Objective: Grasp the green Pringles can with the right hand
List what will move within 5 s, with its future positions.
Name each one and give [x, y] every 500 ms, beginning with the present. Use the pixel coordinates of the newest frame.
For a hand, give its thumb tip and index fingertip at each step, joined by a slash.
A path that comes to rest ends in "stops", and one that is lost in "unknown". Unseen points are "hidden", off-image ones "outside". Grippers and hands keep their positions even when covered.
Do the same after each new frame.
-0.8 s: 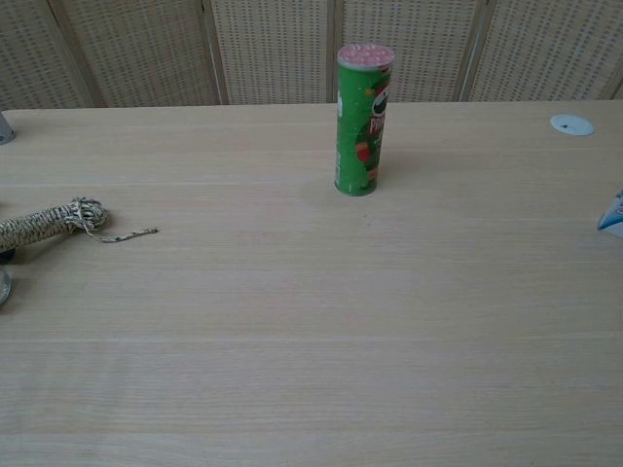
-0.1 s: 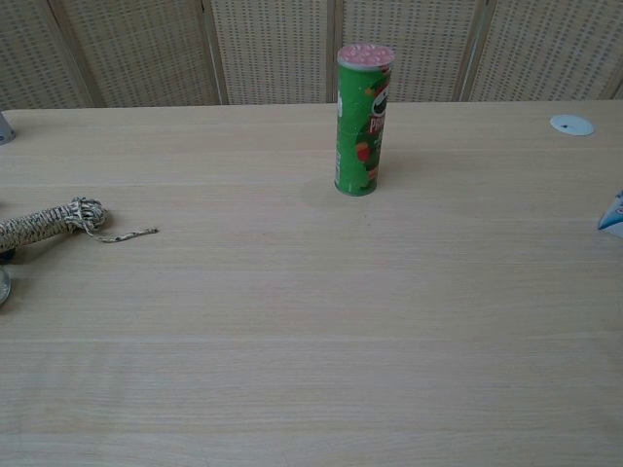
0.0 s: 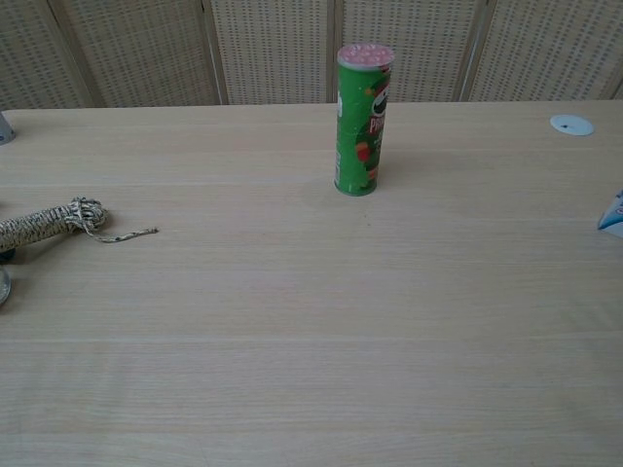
right robot hand: outside [539, 112]/[537, 66] [462, 120]/[474, 87] [406, 111]/[427, 87] [366, 84]/[388, 67] [342, 86]/[368, 66] [331, 84]/[354, 66] [333, 79]/[352, 69] outside outside outside

